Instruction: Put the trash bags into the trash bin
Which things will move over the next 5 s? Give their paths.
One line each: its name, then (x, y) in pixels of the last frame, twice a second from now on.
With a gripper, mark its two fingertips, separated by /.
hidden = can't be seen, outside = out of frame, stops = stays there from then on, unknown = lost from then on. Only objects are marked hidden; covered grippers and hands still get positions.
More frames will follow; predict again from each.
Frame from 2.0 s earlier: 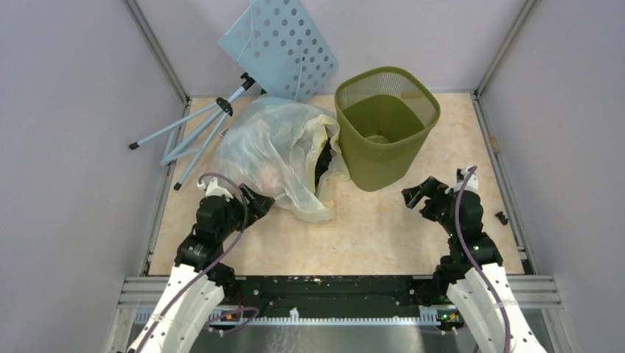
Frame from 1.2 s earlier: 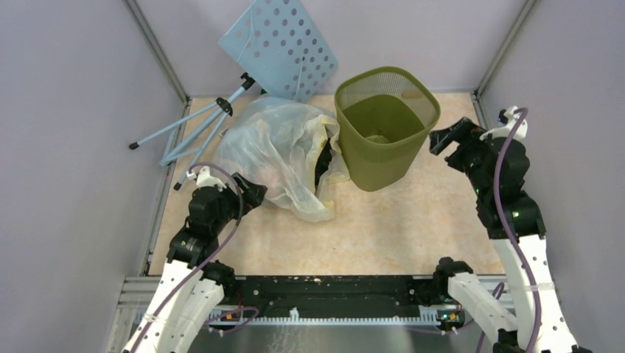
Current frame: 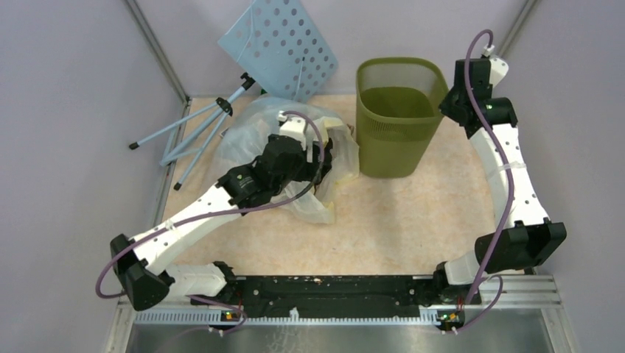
green mesh trash bin: (399, 116) (418, 117) stops
black trash bag: (323, 162) hidden hidden hidden (318, 161) (318, 162) (319, 162) (322, 160) (337, 153) (340, 163) (367, 171)
robot's left gripper: (293, 158)/(319, 163) (309, 152)/(333, 160) (302, 154)/(318, 159) (307, 153)/(307, 153) (293, 151)/(293, 151) (293, 152)/(293, 152) (293, 151)/(293, 151) (293, 151)/(293, 151) (298, 154)/(308, 155) (300, 158)/(318, 158) (293, 161)/(313, 163)
robot's right gripper: (450, 106)/(451, 107) (466, 99)/(488, 113) (458, 107)/(482, 119) (420, 143)/(434, 145) (349, 180)/(359, 176) (329, 168)/(338, 167) (325, 153)/(335, 155) (322, 151)/(322, 151) (336, 140)/(336, 140) (344, 152)/(344, 152) (372, 158)/(373, 158)

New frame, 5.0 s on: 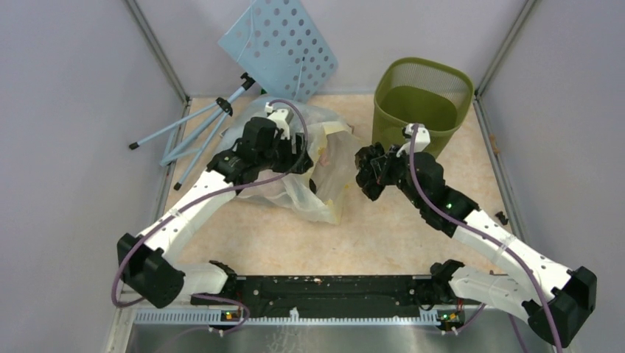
large translucent plastic bag: (287, 159) (287, 159) (288, 154) (296, 132) (301, 138) stops
black trash bag: (369, 172) (372, 192) (376, 208) (364, 222) (339, 228) (339, 228) (340, 228) (339, 224) (342, 212) (339, 216) (338, 214)
robot's left gripper: (291, 161)/(311, 163) (269, 199)/(280, 198) (288, 204)/(295, 202) (309, 153)/(319, 150) (295, 175)/(311, 175) (302, 217)/(319, 220) (307, 217)/(326, 219) (313, 218)/(313, 218) (287, 207)/(287, 207) stops
robot's right gripper: (373, 160)/(373, 160) (380, 182)/(380, 182) (381, 197)/(381, 197) (363, 210)/(366, 210) (364, 217)/(378, 215) (357, 225)/(369, 222) (355, 232)/(365, 230) (363, 226)/(363, 226) (398, 213)/(398, 213) (396, 214)/(406, 215) (354, 213)/(372, 206)

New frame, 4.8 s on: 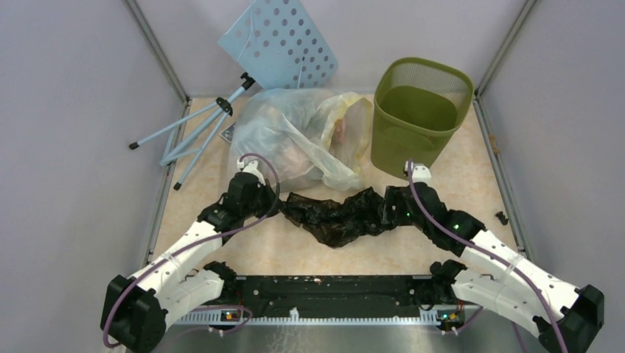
black trash bag: (338, 216) (337, 211) (337, 205) (336, 203) (333, 208) (337, 213) (340, 215) (340, 218) (338, 219) (334, 222) (330, 227)
robot's left gripper: (284, 205)/(284, 205) (285, 204)/(285, 204) (280, 205)/(280, 205) (274, 207)/(274, 207) (279, 194)/(292, 190) (312, 209)/(325, 205) (327, 211)/(337, 201) (329, 216)/(338, 205) (328, 205)/(328, 205) (318, 229)/(318, 229) (313, 234)/(313, 234)
robot's right gripper: (380, 209)/(399, 208) (345, 226)/(361, 215) (369, 210)/(369, 210) (398, 193)/(398, 193) (356, 209)/(356, 209) (344, 213)/(344, 213) (343, 230)/(343, 230) (344, 234)/(344, 234) (351, 232)/(357, 228) (359, 207)/(377, 204) (365, 207)/(366, 207)

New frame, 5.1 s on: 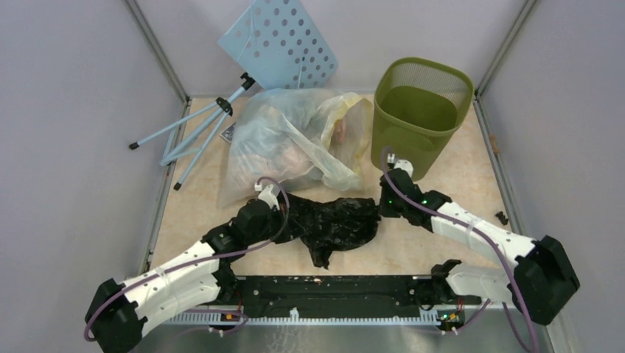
black trash bag: (332, 225) (335, 221) (335, 198) (334, 197) (338, 208) (341, 228) (341, 235) (338, 241) (350, 230) (362, 226) (357, 227)
robot's left gripper: (306, 231)/(306, 231) (287, 217)/(287, 217) (286, 175)/(286, 175) (287, 156)/(287, 156) (315, 187)/(315, 187) (314, 242)/(314, 242) (314, 261)/(314, 261) (317, 282)/(317, 282) (324, 275)/(324, 275) (326, 244)/(346, 251) (299, 222)/(307, 222)
robot's right gripper: (380, 206)/(381, 206) (404, 203)/(404, 203) (406, 181)/(406, 181) (407, 196)/(408, 196) (389, 192)/(400, 193) (383, 201)/(396, 202) (383, 203)/(397, 204) (390, 215)/(391, 215) (406, 182)/(406, 182) (399, 174)/(416, 177) (352, 200)/(361, 198)

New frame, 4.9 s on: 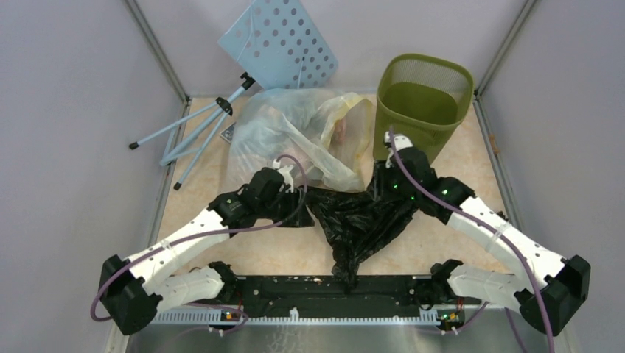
black trash bag: (357, 227) (355, 227) (355, 225) (360, 213) (369, 207) (376, 203) (381, 200) (375, 173) (362, 128) (367, 157) (370, 170)
robot's left gripper: (305, 224)/(314, 224) (295, 222)/(302, 222) (295, 225)/(302, 224) (303, 237)/(309, 236) (312, 235)/(319, 234) (324, 229)/(337, 230) (347, 217)/(359, 219) (355, 206)/(355, 206) (329, 97)/(329, 97) (336, 210)/(336, 210) (316, 153)/(316, 153)
robot's right gripper: (368, 189)/(377, 187) (342, 228)/(351, 224) (346, 231)/(346, 231) (366, 194)/(366, 194) (377, 180)/(377, 180) (386, 167)/(386, 167) (396, 168)/(396, 167) (411, 162)/(411, 162) (444, 71)/(445, 71) (414, 172)/(414, 172) (459, 119)/(459, 119)

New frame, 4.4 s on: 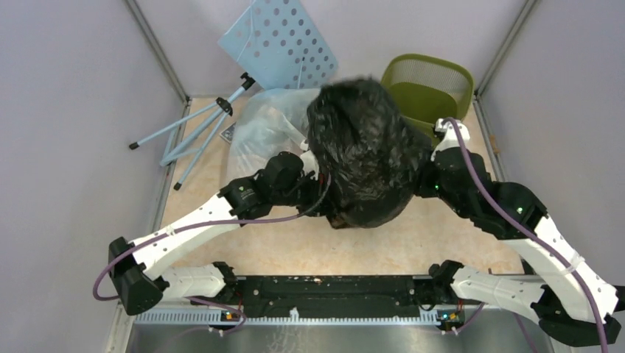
black trash bag: (366, 154) (369, 167) (372, 180) (375, 192) (365, 190) (354, 188) (347, 185) (348, 177) (345, 168) (354, 149) (380, 109)
robot's left gripper: (336, 209)/(336, 209) (316, 152)/(316, 152) (330, 205)/(330, 205) (327, 235)/(327, 235) (333, 234)/(333, 234) (324, 159)/(324, 159) (319, 163)/(319, 163) (306, 182)/(306, 182) (305, 166)/(305, 166) (313, 116)/(313, 116) (360, 80)/(360, 80)
robot's right gripper: (413, 172)/(413, 172) (460, 119)/(461, 119) (406, 185)/(406, 185) (425, 168)/(425, 168) (399, 209)/(399, 209) (395, 227)/(395, 227) (396, 211)/(396, 211) (407, 147)/(407, 147) (405, 151)/(405, 151) (436, 146)/(436, 146) (453, 86)/(453, 86)

